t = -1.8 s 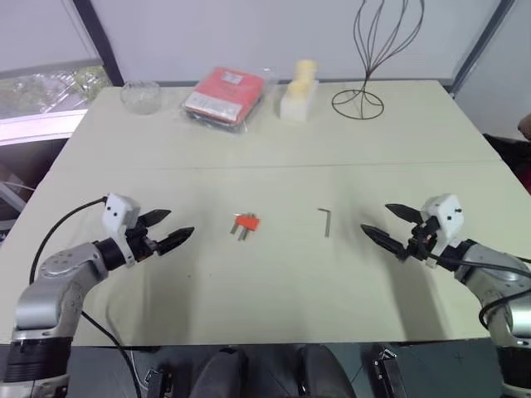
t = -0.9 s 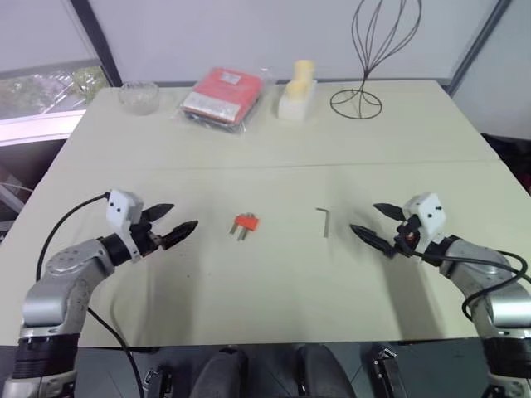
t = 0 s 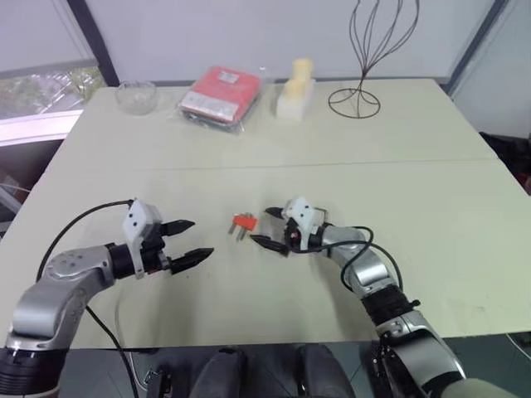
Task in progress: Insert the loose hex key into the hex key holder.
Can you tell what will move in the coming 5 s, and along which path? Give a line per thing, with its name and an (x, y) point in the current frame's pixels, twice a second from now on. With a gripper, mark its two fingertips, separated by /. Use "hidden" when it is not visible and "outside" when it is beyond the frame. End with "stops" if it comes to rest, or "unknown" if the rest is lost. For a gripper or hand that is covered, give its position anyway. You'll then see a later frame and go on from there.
orange hex key holder with keys: (244, 223) (244, 221) (244, 219) (241, 219) (239, 220) (238, 221) (243, 207) (249, 173) (248, 154) (250, 152) (249, 158)
left gripper: (195, 223)/(214, 249) (195, 221)/(215, 245) (196, 219)/(217, 242) (196, 219)/(217, 241) (195, 220)/(217, 241) (193, 222)/(216, 242) (194, 212)/(216, 231) (218, 175)/(239, 195) (242, 148)/(263, 167) (249, 144)/(266, 162) (253, 149)/(265, 161)
right gripper: (265, 210)/(250, 236) (257, 214)/(248, 230) (254, 216)/(249, 228) (259, 207)/(249, 234) (249, 208)/(243, 233) (246, 213)/(243, 231) (252, 198)/(251, 214) (257, 162)/(260, 179) (257, 143)/(261, 161) (258, 142)/(262, 160) (257, 148)/(261, 164)

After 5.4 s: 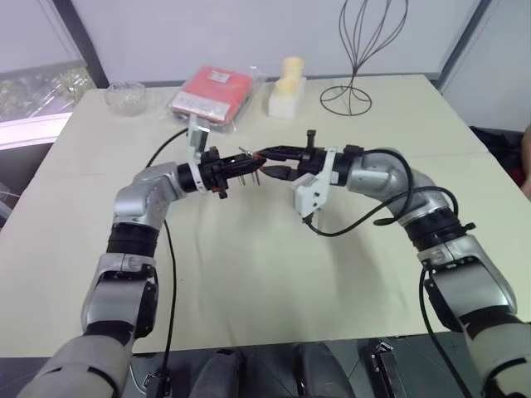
orange hex key holder with keys: (248, 163) (247, 159) (246, 157) (244, 170) (244, 196) (246, 205) (248, 204) (256, 188) (265, 160) (268, 155) (270, 156)
metal hex key: (319, 219) (320, 219) (320, 219) (321, 219) (324, 220) (322, 220) (314, 192) (294, 124) (281, 120) stops
left gripper: (256, 154)/(266, 160) (255, 151)/(269, 161) (257, 150)/(267, 157) (256, 164)/(264, 171) (256, 192)/(263, 200) (259, 202)/(265, 208) (260, 201)/(267, 207) (269, 186)/(276, 193) (280, 158)/(287, 165) (283, 152)/(290, 158) (285, 154)/(293, 160)
right gripper: (255, 153)/(259, 168) (255, 149)/(260, 168) (257, 145)/(261, 176) (277, 162)/(276, 195) (312, 200)/(302, 214) (319, 216)/(313, 223) (311, 188)/(308, 191) (293, 117)/(290, 119) (281, 112)/(278, 114) stops

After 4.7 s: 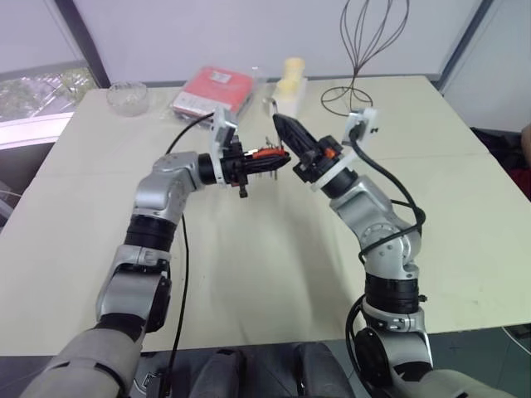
orange hex key holder with keys: (269, 155) (271, 157) (276, 158) (277, 154) (278, 153) (275, 153) (270, 160) (270, 163) (268, 161) (265, 160) (265, 168)
metal hex key: (276, 121) (283, 120) (281, 122) (284, 118) (287, 117) (288, 117) (285, 131) (286, 137) (281, 141) (277, 145) (277, 157)
left gripper: (284, 152)/(291, 158) (286, 155)/(294, 162) (291, 156)/(299, 163) (293, 152)/(301, 158) (293, 149)/(301, 155) (290, 148)/(299, 154) (285, 158)/(292, 164) (285, 161)/(291, 167) (282, 160)/(288, 167) (279, 160)/(285, 166) (280, 168)/(286, 174)
right gripper: (276, 114)/(273, 117) (281, 113)/(278, 115) (280, 114)/(277, 117) (283, 110)/(280, 112) (285, 108)/(282, 110) (289, 109)/(285, 111) (286, 123)/(283, 125) (289, 127)/(285, 129) (293, 134)/(283, 141) (297, 140)/(280, 154) (295, 145)/(278, 159)

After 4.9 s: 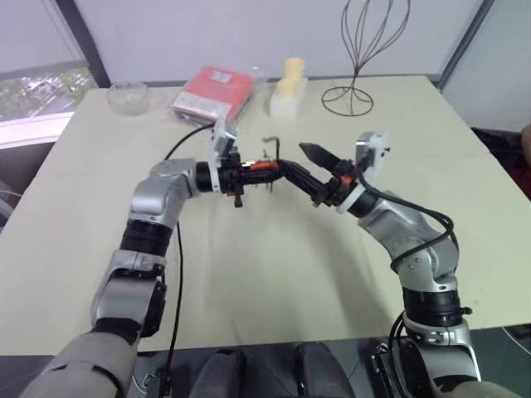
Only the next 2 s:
orange hex key holder with keys: (265, 167) (269, 172) (270, 173) (260, 191) (250, 208)
metal hex key: (276, 156) (280, 163) (281, 163) (270, 186) (259, 209)
left gripper: (279, 167)/(285, 172) (284, 172)/(290, 178) (284, 172)/(290, 179) (273, 188)/(279, 193) (262, 203)/(269, 208)
right gripper: (299, 144)/(278, 161) (281, 147)/(278, 149) (283, 148)/(280, 150) (283, 169)/(273, 182) (282, 191)/(266, 214)

